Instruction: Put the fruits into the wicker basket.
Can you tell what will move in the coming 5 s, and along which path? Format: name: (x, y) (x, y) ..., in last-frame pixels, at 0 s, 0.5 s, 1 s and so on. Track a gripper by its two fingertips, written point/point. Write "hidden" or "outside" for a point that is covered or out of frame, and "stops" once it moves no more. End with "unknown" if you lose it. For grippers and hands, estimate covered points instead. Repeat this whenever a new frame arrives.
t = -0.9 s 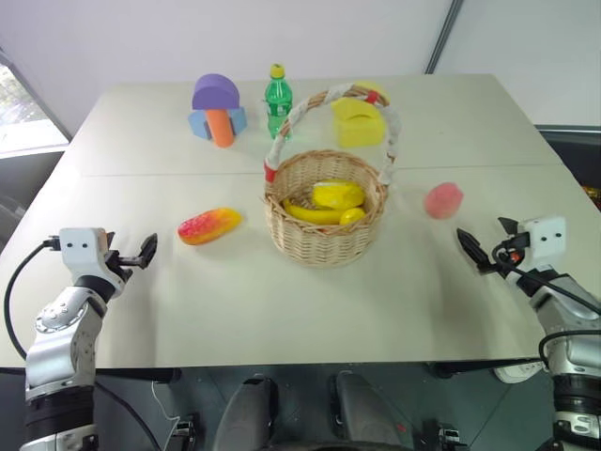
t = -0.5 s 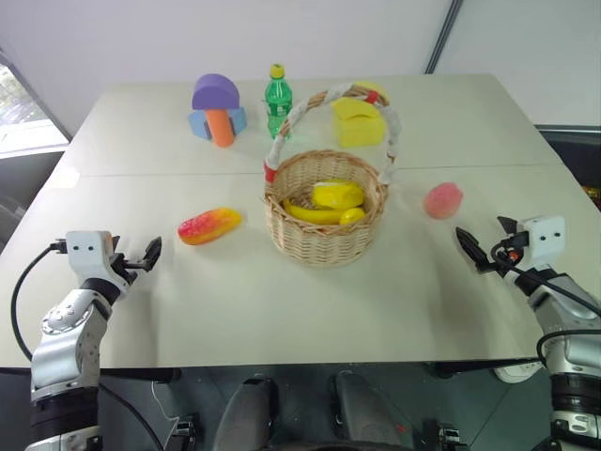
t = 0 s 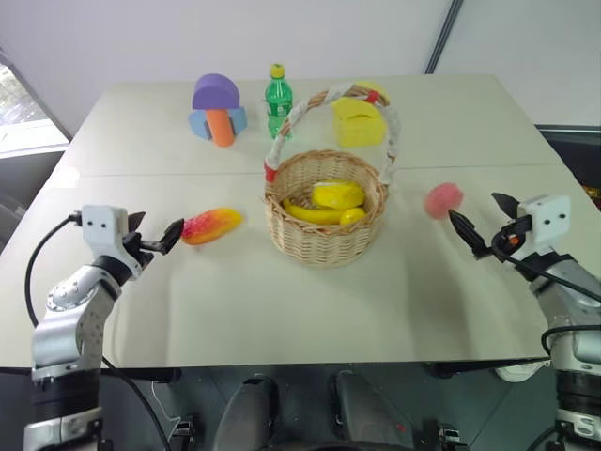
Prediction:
red-yellow mango: (209, 226) (209, 226) (210, 220) (298, 182) (327, 192) (317, 211) (317, 211) (317, 211) (317, 211) (317, 211) (321, 208)
pink peach: (443, 200) (443, 200) (443, 200) (443, 200) (443, 200) (445, 201) (450, 198) (375, 185) (314, 186) (297, 187) (300, 183)
left gripper: (146, 212)/(183, 219) (202, 201)/(227, 225) (206, 208)/(227, 229) (293, 174)/(315, 198) (337, 153)/(365, 185) (333, 179)/(361, 220) (327, 200)/(351, 242) (273, 202)/(297, 236) (265, 203)/(290, 236) (275, 200)/(301, 235) (281, 202)/(305, 237)
right gripper: (449, 210)/(491, 194) (376, 251)/(399, 209) (360, 267)/(381, 222) (378, 252)/(402, 211) (404, 216)/(438, 185) (423, 197)/(458, 181) (434, 196)/(465, 186) (358, 199)/(385, 176) (327, 204)/(355, 165) (377, 180)/(413, 160) (382, 163)/(395, 160)

